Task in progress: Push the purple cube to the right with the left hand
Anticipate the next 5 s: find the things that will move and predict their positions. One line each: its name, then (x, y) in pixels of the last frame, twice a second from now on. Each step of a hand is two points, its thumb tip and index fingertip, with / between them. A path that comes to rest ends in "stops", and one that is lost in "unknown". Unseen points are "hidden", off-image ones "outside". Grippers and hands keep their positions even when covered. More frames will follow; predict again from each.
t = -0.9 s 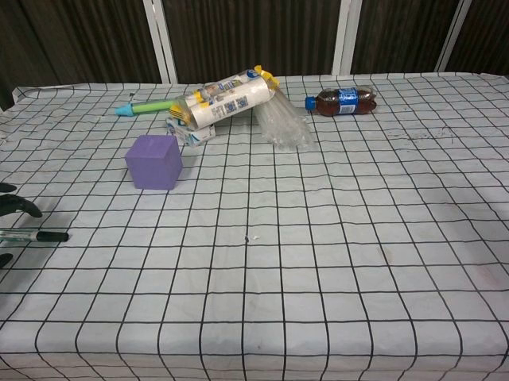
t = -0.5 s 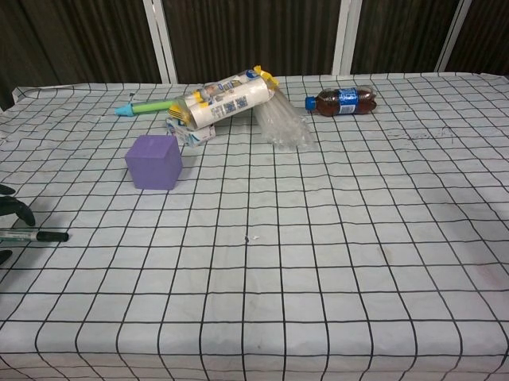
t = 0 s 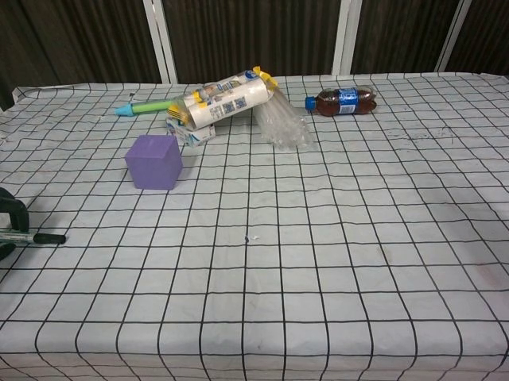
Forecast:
purple cube: (154, 162) (154, 162) (154, 162) (154, 162) (157, 162) (171, 163) (216, 167) (274, 174) (282, 179) stops
green marker with black cap: (24, 237) (30, 229) (26, 171) (41, 157) (74, 160) (110, 156) (158, 159) (212, 166) (182, 166) (81, 216) (77, 222)
wrapped pack of paper cups: (222, 99) (220, 100) (209, 106) (206, 108) stops
five-fingered robot hand: (14, 245)/(25, 232) (19, 236)/(23, 225) (18, 179)/(21, 168) (37, 164)/(39, 152) (71, 165)/(74, 155) (109, 162)/(112, 151) (157, 165)/(159, 154) (207, 172)/(210, 161) (177, 172)/(180, 160) (75, 224)/(79, 210) (55, 230)/(80, 176)

